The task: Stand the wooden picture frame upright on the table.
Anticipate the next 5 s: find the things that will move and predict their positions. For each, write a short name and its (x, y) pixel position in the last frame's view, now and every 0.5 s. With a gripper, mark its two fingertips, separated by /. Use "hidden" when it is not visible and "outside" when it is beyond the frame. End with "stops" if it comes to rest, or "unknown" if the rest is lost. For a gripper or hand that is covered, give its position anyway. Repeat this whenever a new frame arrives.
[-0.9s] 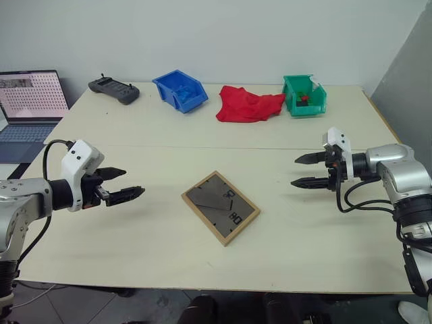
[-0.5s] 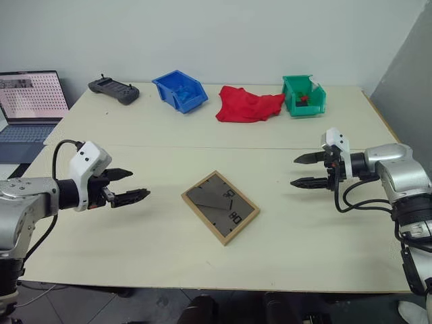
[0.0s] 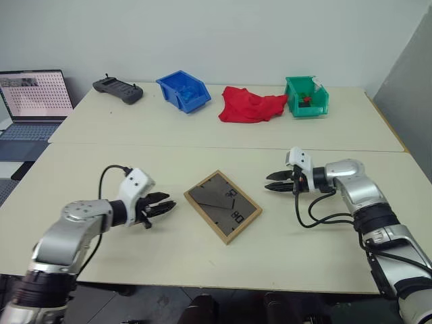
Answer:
wooden picture frame: (221, 207) (221, 206) (221, 206) (220, 206) (214, 203) (211, 193) (209, 182) (210, 168) (211, 168) (210, 167) (216, 176)
left gripper: (170, 195)/(176, 203) (190, 193)/(192, 196) (188, 200)/(188, 202) (190, 214)/(189, 216) (202, 215)/(198, 220) (208, 208)/(204, 213) (214, 201)/(211, 205) (213, 188)/(210, 193) (211, 186)/(208, 191) (207, 185)/(204, 189) (215, 192)/(211, 196)
right gripper: (266, 178)/(265, 186) (252, 202)/(252, 206) (250, 202)/(250, 203) (246, 200)/(246, 201) (242, 198)/(241, 200) (249, 182)/(248, 187) (256, 166)/(254, 173) (257, 145)/(253, 160) (263, 137)/(258, 159) (269, 136)/(265, 166) (235, 135)/(234, 161)

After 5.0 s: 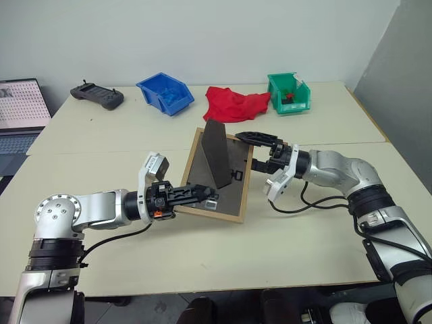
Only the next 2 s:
wooden picture frame: (216, 176) (216, 174) (210, 149) (205, 154) (212, 158)
left gripper: (215, 192)/(211, 196) (216, 191)/(212, 196) (171, 146)/(170, 154) (165, 178)/(186, 192) (166, 186)/(191, 202)
right gripper: (235, 135)/(234, 161) (231, 149)/(231, 154) (226, 142)/(225, 153) (216, 172)/(216, 169) (215, 192)/(216, 179)

